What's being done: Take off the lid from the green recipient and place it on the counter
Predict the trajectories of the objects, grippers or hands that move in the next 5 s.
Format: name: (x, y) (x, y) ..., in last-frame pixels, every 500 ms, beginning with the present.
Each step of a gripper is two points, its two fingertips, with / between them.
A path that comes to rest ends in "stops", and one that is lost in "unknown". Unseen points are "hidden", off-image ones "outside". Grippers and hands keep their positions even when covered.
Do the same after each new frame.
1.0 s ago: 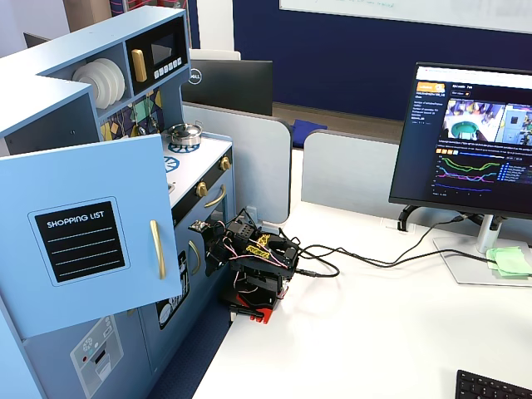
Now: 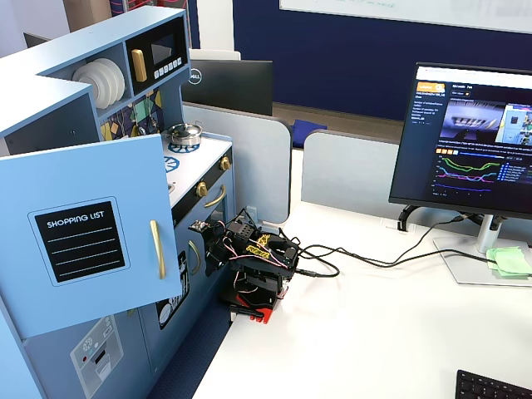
green lid: hidden hidden hidden hidden hidden hidden hidden hidden (128, 141) (154, 135) (163, 143)
black robot gripper: (207, 276)/(209, 273) (206, 278)/(208, 275) (176, 221)/(178, 215) (162, 203)/(166, 195) (148, 184)/(155, 175) (139, 177)/(148, 166) (138, 171)/(146, 161) (139, 166)/(143, 160) (142, 151)/(146, 147) (163, 141)/(167, 136) (169, 149)/(173, 144)

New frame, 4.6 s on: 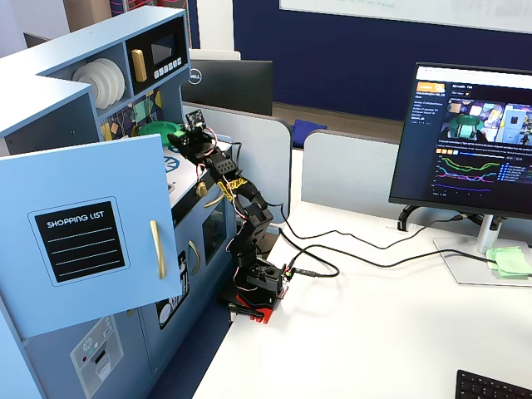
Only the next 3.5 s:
green lid: (160, 133) (163, 145) (166, 157) (168, 167) stops
black robot gripper: (168, 139)/(172, 135) (169, 151)/(174, 147) (171, 164)/(175, 159) (172, 180)/(177, 175) (172, 209)/(180, 204) (193, 258)/(197, 254) (208, 278)/(210, 275) (207, 275)/(209, 273)

